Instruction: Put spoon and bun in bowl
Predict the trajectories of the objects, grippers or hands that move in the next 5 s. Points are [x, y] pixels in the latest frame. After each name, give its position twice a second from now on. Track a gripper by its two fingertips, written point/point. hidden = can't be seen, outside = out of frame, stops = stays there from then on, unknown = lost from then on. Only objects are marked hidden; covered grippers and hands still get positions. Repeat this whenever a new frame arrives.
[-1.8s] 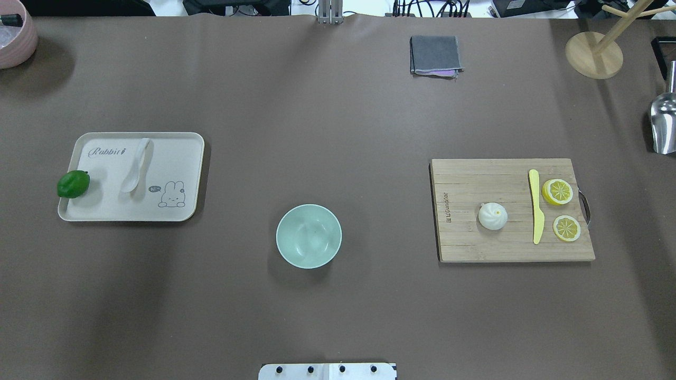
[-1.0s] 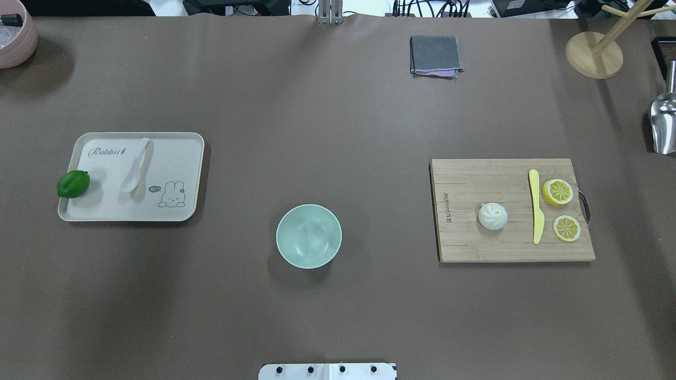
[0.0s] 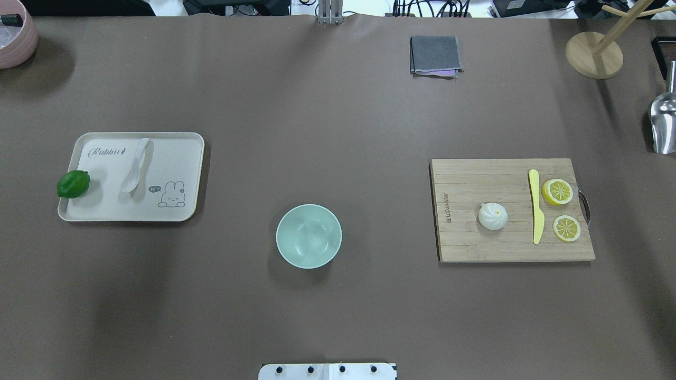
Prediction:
white ceramic spoon: [134, 167] [134, 167] [134, 167] [134, 167] [134, 167] [134, 167] [138, 164] [171, 163] [232, 171] [263, 193] [294, 215]
robot's left gripper: outside outside [17, 118]/[52, 125] [93, 129]/[128, 132] [126, 140]/[150, 142] [133, 150]/[154, 152] [140, 152]/[150, 153] [165, 140]/[172, 140] [247, 157]/[254, 155] [292, 188]/[298, 187] [302, 202]/[309, 200]
robot's right gripper: outside outside [609, 148]/[653, 143] [547, 157]/[591, 154] [539, 160]/[583, 156] stops

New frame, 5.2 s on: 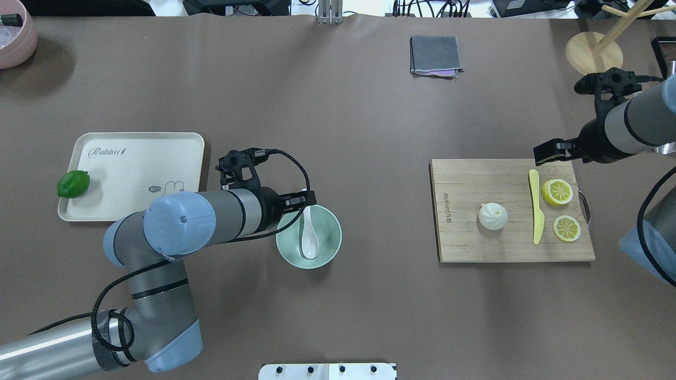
white steamed bun: [492, 216] [492, 216] [492, 216] [479, 216] [453, 216] [424, 217] [332, 223] [311, 225] hidden [319, 242] [319, 242]
robot's left gripper: [293, 203]/[313, 198] [232, 192]/[269, 191] [95, 147]/[131, 154] [43, 136]/[79, 146] [40, 137]/[76, 147] [41, 137]/[78, 147] [43, 138]/[79, 148] [43, 139]/[79, 148] [41, 140]/[77, 150] outside/[35, 174] outside
robot's right gripper: [538, 161]/[582, 158] [530, 166]/[574, 164] [496, 191]/[539, 191] [482, 214]/[520, 213] [480, 215]/[494, 215] [417, 217]/[426, 218] [326, 227]/[332, 228] [294, 226]/[314, 229] [296, 208]/[340, 215] [389, 165]/[430, 164] [519, 144]/[561, 135]

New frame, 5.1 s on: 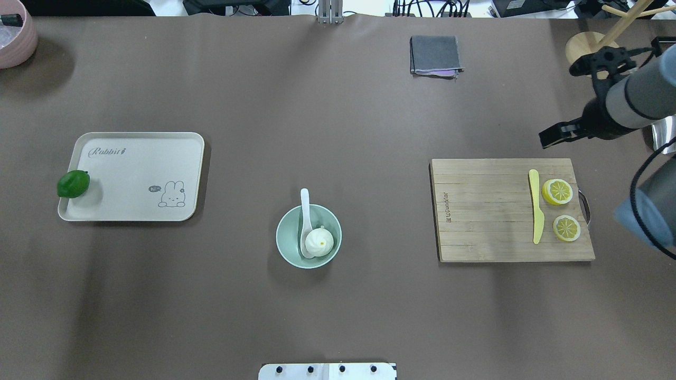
robot's right gripper: [548, 145]/[590, 134] [671, 164]/outside outside outside outside stops

